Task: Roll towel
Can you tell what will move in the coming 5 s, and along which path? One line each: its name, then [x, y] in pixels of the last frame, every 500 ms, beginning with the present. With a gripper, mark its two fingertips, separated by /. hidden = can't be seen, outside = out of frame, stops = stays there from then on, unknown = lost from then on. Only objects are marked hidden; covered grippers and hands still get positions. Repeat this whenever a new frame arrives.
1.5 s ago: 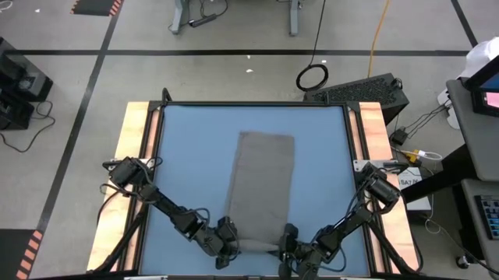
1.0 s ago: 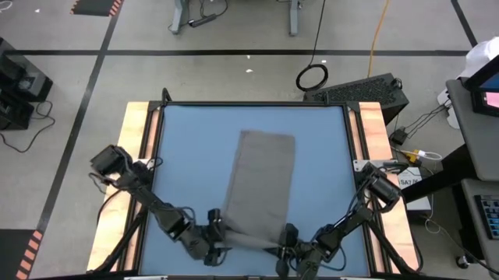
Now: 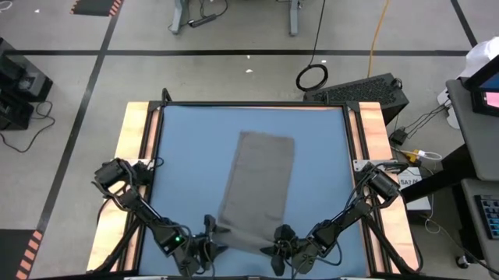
robot's left gripper: [231, 231]/[228, 248] [229, 232]/[227, 241] [229, 237]/[229, 239] [233, 225]/[233, 227] [226, 228]/[226, 230] [226, 230]/[226, 231] [225, 232]/[225, 233] [226, 233]/[226, 234] [226, 235]/[226, 236] stops
robot's right gripper: [262, 252]/[263, 252] [263, 255]/[264, 252] [272, 262]/[272, 243] [271, 256]/[273, 236] [263, 247]/[267, 229] [261, 246]/[264, 228] [262, 241]/[264, 232] [262, 254]/[265, 236] [261, 248]/[264, 235] [264, 253]/[265, 244] [263, 250]/[266, 237]

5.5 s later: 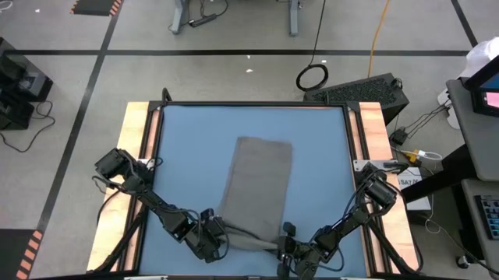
robot's left gripper: [225, 233]/[226, 242] [220, 226]/[220, 243] [226, 237]/[225, 254] [230, 233]/[229, 248] [232, 244]/[232, 245] [237, 240]/[237, 241] [238, 238]/[238, 239] [241, 234]/[241, 235] [237, 224]/[235, 235] [239, 230]/[236, 247] [237, 226]/[235, 245]
robot's right gripper: [265, 250]/[265, 248] [263, 248]/[263, 248] [261, 253]/[262, 252] [260, 253]/[260, 252] [262, 253]/[263, 248] [277, 252]/[279, 237] [269, 255]/[272, 241] [269, 250]/[272, 241] [271, 251]/[272, 249] [270, 239]/[271, 239] [269, 240]/[269, 240]

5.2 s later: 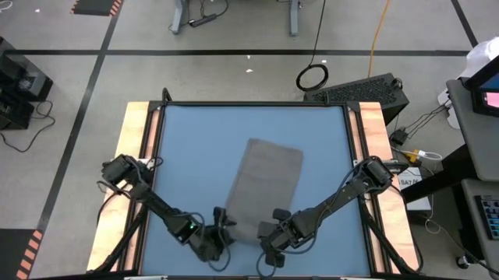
robot's left gripper: [236, 224]/[234, 242] [235, 238]/[234, 239] [236, 232]/[235, 233] [235, 232]/[235, 233] [235, 232]/[235, 233] [236, 231]/[236, 232] [236, 231]/[236, 232] [240, 223]/[240, 228] [237, 223]/[233, 237] [232, 229]/[228, 245] [236, 221]/[232, 235]
robot's right gripper: [268, 241]/[268, 241] [273, 250]/[273, 244] [275, 260]/[276, 247] [272, 261]/[272, 248] [270, 248]/[272, 235] [271, 249]/[273, 234] [270, 250]/[273, 229] [271, 245]/[274, 235] [271, 246]/[272, 244] stops

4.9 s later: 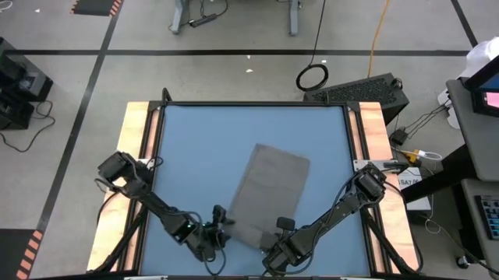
grey towel: [267, 198] [256, 202] [244, 207] [243, 206] [244, 204] stops
robot's left gripper: [235, 223]/[231, 237] [235, 221]/[233, 231] [223, 253]/[222, 256] [221, 249]/[221, 251] [225, 245]/[225, 247] [226, 246]/[226, 248] [226, 246]/[226, 247] [226, 242]/[226, 252] [228, 238]/[224, 258] [225, 239]/[223, 259] [228, 234]/[227, 252]
robot's right gripper: [273, 246]/[273, 245] [272, 245]/[272, 244] [271, 254]/[271, 253] [273, 251]/[270, 242] [276, 269]/[273, 256] [270, 251]/[269, 239] [270, 246]/[269, 231] [270, 244]/[269, 232] [268, 239]/[267, 235] stops

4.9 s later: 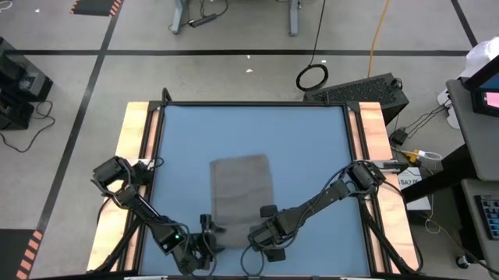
grey towel: [242, 202] [242, 202] [243, 207] [243, 211] [244, 215] [244, 213] [244, 210] [245, 208] [246, 205] [242, 205] [242, 202]
robot's left gripper: [226, 231]/[225, 250] [228, 229]/[227, 248] [221, 248]/[221, 250] [216, 256]/[216, 258] [219, 254]/[218, 256] [224, 249]/[224, 251] [225, 247]/[225, 249] [227, 244]/[227, 247] [219, 239]/[218, 252] [214, 245]/[211, 261] [221, 237]/[217, 257]
robot's right gripper: [266, 236]/[266, 234] [266, 236]/[266, 234] [268, 247]/[267, 245] [265, 245]/[264, 242] [276, 244]/[273, 233] [270, 272]/[267, 255] [269, 256]/[268, 244] [266, 247]/[265, 241] [265, 246]/[265, 246] [258, 239]/[258, 239] [256, 236]/[256, 236]

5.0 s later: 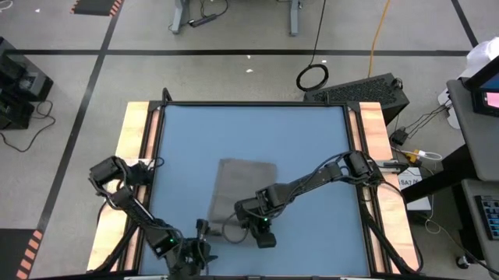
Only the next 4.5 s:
robot's left gripper: [221, 237]/[217, 257] [220, 232]/[220, 254] [222, 230]/[221, 252] [219, 223]/[215, 245] [221, 219]/[219, 235] [218, 233]/[218, 236] [219, 233]/[219, 235] [218, 235]/[218, 236] [218, 235]/[218, 237] [216, 234]/[216, 243]
robot's right gripper: [256, 236]/[256, 236] [256, 236]/[256, 236] [256, 236]/[256, 236] [257, 236]/[257, 235] [259, 237]/[258, 236] [264, 231]/[263, 224] [269, 248]/[269, 232] [265, 242]/[264, 224] [262, 234]/[261, 227] [262, 239]/[262, 238]

